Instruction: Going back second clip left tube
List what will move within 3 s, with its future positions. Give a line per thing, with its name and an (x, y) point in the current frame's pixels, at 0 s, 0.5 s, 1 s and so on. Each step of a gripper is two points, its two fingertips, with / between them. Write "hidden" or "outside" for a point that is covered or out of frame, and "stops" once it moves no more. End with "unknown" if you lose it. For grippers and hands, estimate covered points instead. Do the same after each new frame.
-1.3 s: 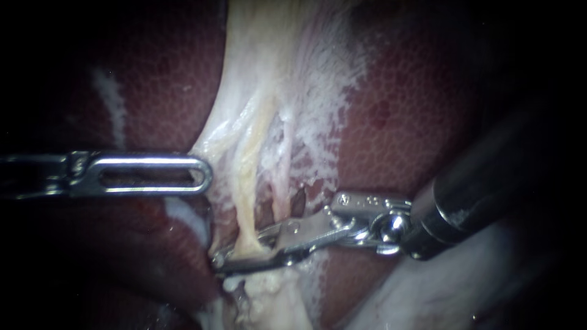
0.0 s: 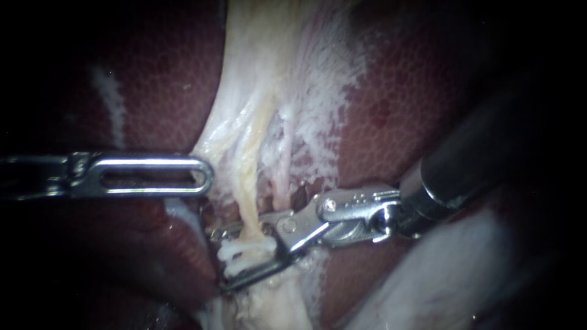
white surgical clip: (249, 248) (249, 248) (253, 248) (254, 248) (255, 248) (262, 248) (267, 247)
pale gallbladder neck with yellowish duct: (251, 117) (251, 117) (253, 117) (253, 117) (254, 117) (261, 117) (269, 117)
left gripper: (214, 177)/(209, 171) (214, 178)/(209, 172) (216, 179)/(211, 173) (216, 180)/(211, 174) (217, 181)/(213, 175) (241, 185)/(236, 181) (261, 191)/(256, 185)
right gripper: (210, 235)/(225, 287) (212, 234)/(227, 288) (264, 210)/(273, 270) (327, 184)/(338, 247) (360, 155)/(371, 221) (358, 157)/(368, 223) (355, 159)/(364, 225)

